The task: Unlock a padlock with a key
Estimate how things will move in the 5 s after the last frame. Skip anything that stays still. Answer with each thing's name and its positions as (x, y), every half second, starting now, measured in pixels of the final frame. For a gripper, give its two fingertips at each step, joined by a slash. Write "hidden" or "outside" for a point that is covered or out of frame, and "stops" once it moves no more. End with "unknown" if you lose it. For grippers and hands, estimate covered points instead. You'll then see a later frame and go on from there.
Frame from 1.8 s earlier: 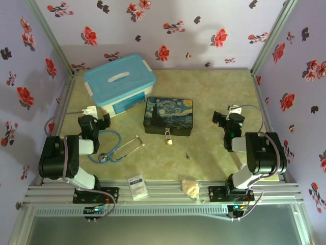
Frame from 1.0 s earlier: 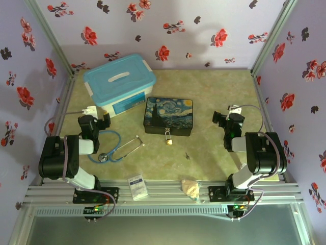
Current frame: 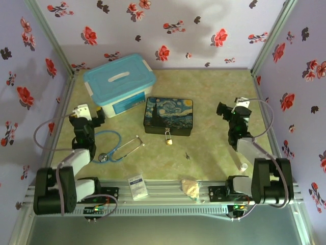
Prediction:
small metal key: (187, 156) (187, 156) (187, 156) hidden hidden hidden hidden (174, 152) (173, 152) hidden hidden
robot's left gripper: (77, 111)/(96, 106) (85, 112)/(100, 106) (120, 122)/(133, 120) (139, 137)/(152, 137) (147, 135)/(160, 135) (147, 136)/(161, 136) (149, 136)/(162, 137) (166, 140)/(175, 139) (174, 140)/(177, 139) (179, 143)/(181, 143) (180, 148)/(180, 148)
robot's right gripper: (224, 102)/(242, 107) (213, 114)/(228, 119) (189, 141)/(201, 141) (185, 158)/(194, 156) (187, 159)/(193, 157) (187, 157)/(188, 157) (185, 156)/(185, 155) (176, 153)/(176, 153) (172, 152)/(172, 151) (174, 153)/(174, 153) (176, 154)/(176, 154)

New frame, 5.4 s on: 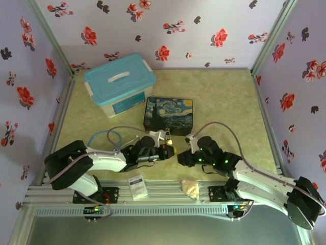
robot's left gripper: (177, 149)/(177, 149) (173, 141)/(173, 141) (168, 135)/(168, 135) (167, 133)/(167, 133) (166, 134)/(166, 134) (168, 142)/(168, 142) (165, 154)/(165, 154) (165, 151)/(165, 151) (157, 147)/(158, 146) (159, 149)/(159, 149) (160, 149)/(161, 148)
robot's right gripper: (176, 156)/(179, 154) (174, 147)/(179, 145) (168, 145)/(171, 143) (164, 146)/(167, 143) (163, 143)/(165, 141) (167, 150)/(167, 150) (178, 159)/(178, 159) (175, 155)/(175, 155) (171, 151)/(171, 151) (178, 155)/(178, 154) (181, 158)/(182, 158)

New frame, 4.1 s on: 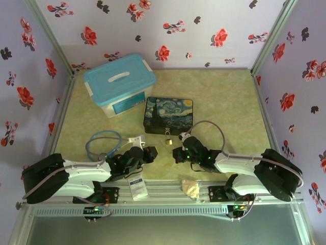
small metal key: hidden hidden hidden hidden hidden (174, 159) (173, 156) (172, 147) hidden hidden hidden
robot's left gripper: (157, 147)/(157, 147) (159, 149)/(160, 149) (160, 149)/(161, 149) (161, 148)/(162, 148) (161, 148)/(162, 148) (161, 148)/(162, 147) (160, 147)/(163, 146) (157, 141)/(160, 136) (158, 141)/(161, 135) (162, 139)/(163, 137) (163, 138)/(163, 138)
robot's right gripper: (172, 151)/(172, 151) (178, 155)/(179, 155) (179, 158)/(184, 157) (176, 157)/(182, 155) (177, 158)/(182, 156) (176, 156)/(176, 156) (177, 154)/(177, 154) (173, 142)/(173, 142) (168, 142)/(168, 142) (165, 140)/(165, 140) (164, 141)/(166, 141)

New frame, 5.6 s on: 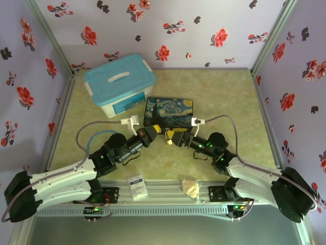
small metal key: (166, 131) (163, 129) (161, 128) (161, 127) (160, 127) (167, 128) (181, 132) (189, 136) (192, 138) stops
robot's left gripper: (157, 125)/(157, 125) (160, 126)/(160, 126) (159, 122)/(159, 122) (159, 123)/(159, 123) (158, 123)/(158, 123) (148, 120)/(157, 119) (154, 131)/(168, 131) (165, 136)/(173, 136) (165, 138)/(173, 139) (169, 137)/(174, 138) (171, 139)/(175, 139)
robot's right gripper: (169, 132)/(173, 129) (163, 131)/(162, 127) (160, 133)/(159, 130) (161, 129)/(161, 128) (160, 129)/(160, 129) (168, 126)/(168, 126) (186, 132)/(186, 132) (192, 136)/(192, 136) (193, 138)/(193, 138) stops

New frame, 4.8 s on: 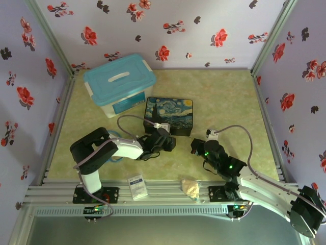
small metal key: (192, 138) (189, 140) (186, 142) (181, 142) (180, 140) (179, 138) (179, 138) (179, 138) (179, 137) (179, 136) hidden
brass padlock: hidden (169, 137) (170, 136) (171, 134) (171, 134) (171, 133) (171, 133) (171, 133) (171, 132) (172, 132) (174, 131)
robot's left gripper: (171, 139)/(175, 139) (172, 139)/(174, 139) (172, 139)/(174, 139) (175, 136)/(175, 135) (175, 134)/(176, 133) (174, 134)/(175, 133) (174, 134)/(175, 133) (175, 134)/(175, 133) (175, 133)/(175, 132) (176, 134)/(176, 133) (179, 132)/(179, 131)
robot's right gripper: (193, 139)/(193, 139) (192, 141)/(192, 141) (187, 143)/(187, 143) (183, 143)/(183, 143) (181, 140)/(181, 140) (181, 138)/(181, 139) (181, 139)/(181, 139) (180, 139)/(180, 139) (180, 138)/(180, 138) (180, 138)/(180, 138) (182, 135)/(182, 135)

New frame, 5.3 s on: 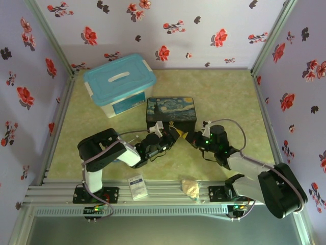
brass padlock: (176, 131) (175, 132) (177, 131) (176, 133) (174, 133) (173, 135) (172, 137) (170, 139) (169, 140) stops
Starry Night tin box: (171, 115) (171, 115) (172, 114) (172, 115) (171, 116) (170, 117) (169, 118) (168, 120) stops
robot's left gripper: (181, 132)/(181, 131) (180, 133)/(181, 133) (182, 132)/(182, 131) (180, 134)/(181, 134) (179, 134)/(179, 133) (177, 138)/(178, 137) (176, 139)/(177, 138) (173, 141)/(174, 141) stops
robot's right gripper: (184, 135)/(184, 135) (182, 136)/(182, 136) (184, 135)/(184, 135) (182, 138)/(182, 138) (181, 137)/(181, 137) (186, 136)/(190, 136) (182, 150)/(188, 145) (178, 152)/(182, 147) (175, 149)/(179, 143) (173, 145)/(175, 143) (173, 146)/(174, 145)

